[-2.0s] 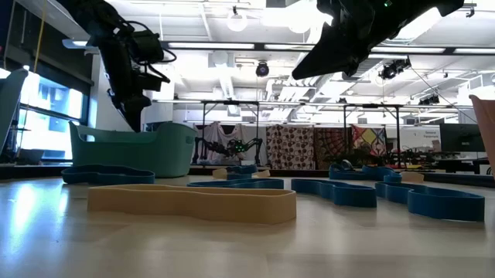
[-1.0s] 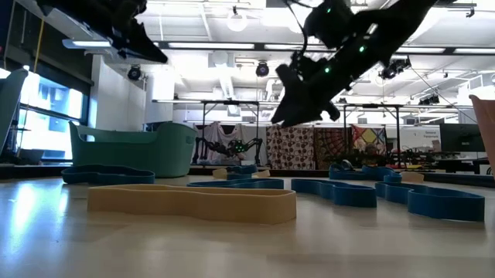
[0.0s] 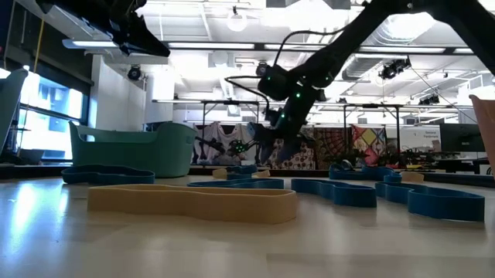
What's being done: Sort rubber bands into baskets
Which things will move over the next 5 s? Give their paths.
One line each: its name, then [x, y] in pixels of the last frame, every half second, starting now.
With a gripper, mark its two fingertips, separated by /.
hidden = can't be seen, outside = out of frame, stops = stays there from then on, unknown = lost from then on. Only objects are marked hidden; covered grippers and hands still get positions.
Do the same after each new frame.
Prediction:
beige rubber band: [241, 174] [241, 174] [242, 174] [253, 157] [262, 133] [239, 101] [224, 81] [207, 64] [182, 65] [170, 99] hidden
blue rubber band: [241, 171] [241, 171] [242, 170] [243, 167] [249, 164] [246, 172] stops
robot's left gripper: [169, 53]/[169, 53] [169, 53]/[169, 53] [169, 53]/[169, 53] [171, 49]/[171, 49] [174, 41]/[174, 41] [175, 34]/[175, 34] [153, 29]/[153, 29] [139, 21]/[139, 21] [132, 20]/[132, 20] [126, 16]/[126, 16] [126, 18]/[126, 18]
robot's right gripper: [262, 162]/[275, 163] [264, 171]/[274, 173] [268, 171]/[268, 171] [266, 137]/[266, 137] [261, 106]/[261, 106] [245, 73]/[245, 73] [233, 54]/[233, 54] [206, 34]/[206, 34] [182, 28]/[182, 28] [172, 80]/[172, 80] [167, 110]/[167, 110]

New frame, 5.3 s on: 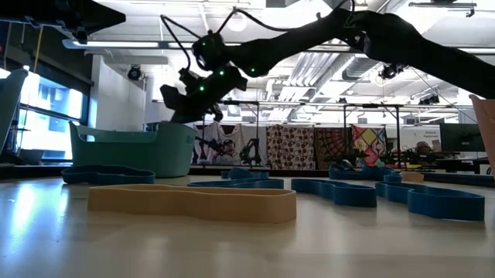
robot's right gripper: [171, 121]/[171, 121] [174, 126]/[177, 127] [174, 124]/[182, 125] [180, 101]/[180, 101] [179, 106]/[179, 106] [205, 101]/[205, 101] [277, 89]/[277, 89] [320, 99]/[320, 99] [391, 125]/[391, 125] [410, 158]/[412, 158] [410, 166]/[428, 167]

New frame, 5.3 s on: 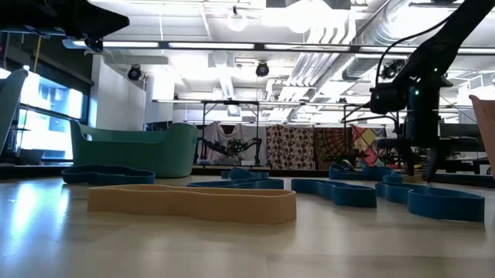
beige rubber band: [409, 177] [408, 174] [420, 153] [390, 128] [328, 110] [263, 97] [199, 84] [159, 89] [156, 114] hidden hidden
robot's right gripper: [412, 182]/[427, 182] [418, 176]/[418, 176] [411, 137]/[411, 137] [390, 97]/[390, 97] [341, 94]/[341, 94] [276, 71]/[276, 71] [201, 54]/[201, 54] [158, 58]/[158, 58] [159, 88]/[159, 88] [161, 118]/[161, 118] [153, 117]/[165, 121]

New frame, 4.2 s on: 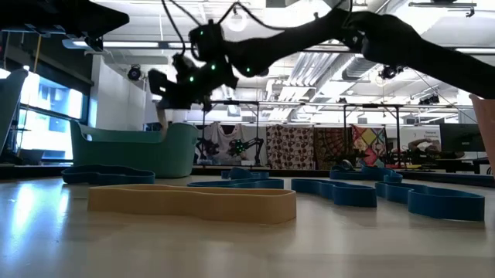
beige rubber band: [192, 203] [192, 203] [192, 203] [192, 203] [192, 203] [192, 203] [192, 203] [192, 203] [192, 203] [181, 176] [169, 148]
robot's right gripper: [158, 103]/[158, 103] [160, 119]/[162, 120] [158, 100]/[167, 104] [162, 108]/[162, 108] [153, 117]/[153, 117] [190, 93]/[190, 93] [201, 79]/[201, 79] [246, 86]/[246, 86] [260, 145]/[264, 158] [276, 211]/[277, 212] [231, 141]/[231, 141]

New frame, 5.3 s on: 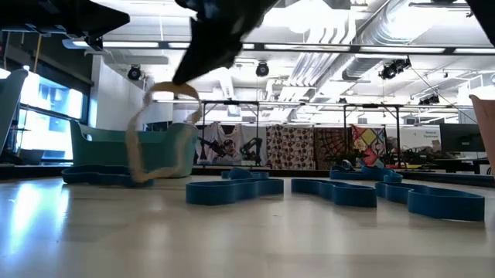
beige rubber band: [162, 132] [171, 109] [154, 86] [151, 114] hidden hidden hidden hidden hidden hidden hidden
robot's right gripper: [176, 82]/[176, 82] [167, 63]/[167, 63] [169, 60]/[169, 60] [166, 91]/[166, 91] [167, 114]/[169, 115] [172, 105]/[176, 105] [168, 99]/[168, 99] [175, 93]/[175, 93] [214, 86]/[214, 86] [229, 88]/[229, 88] [262, 106]/[262, 106]

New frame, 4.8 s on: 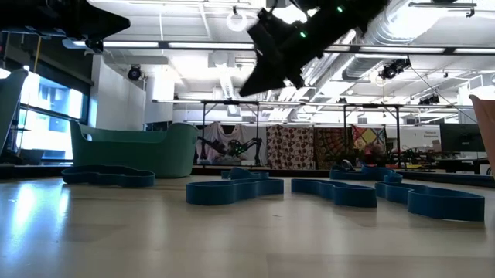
blue rubber band: [381, 174] [381, 174] [381, 174] [381, 174] [381, 174] [368, 168] [321, 125] [259, 80] [232, 64] [226, 57] [187, 54]
robot's left gripper: [130, 24]/[130, 24] [130, 24]/[130, 24] [130, 23]/[130, 23] [130, 23]/[130, 23] [130, 23]/[130, 23] [130, 23]/[130, 23] [138, 32]/[137, 32] [159, 39]/[155, 36] [178, 44]/[173, 44] [191, 39]/[187, 39] [197, 34]/[197, 34]
robot's right gripper: [240, 94]/[240, 94] [314, 115]/[314, 115] [378, 142]/[384, 142] [383, 163]/[403, 161] [378, 182]/[392, 180] [371, 179]/[372, 179] [321, 134]/[321, 134] [252, 74]/[252, 74] [222, 61]/[222, 61] [216, 54]/[216, 54] [213, 42]/[217, 47]

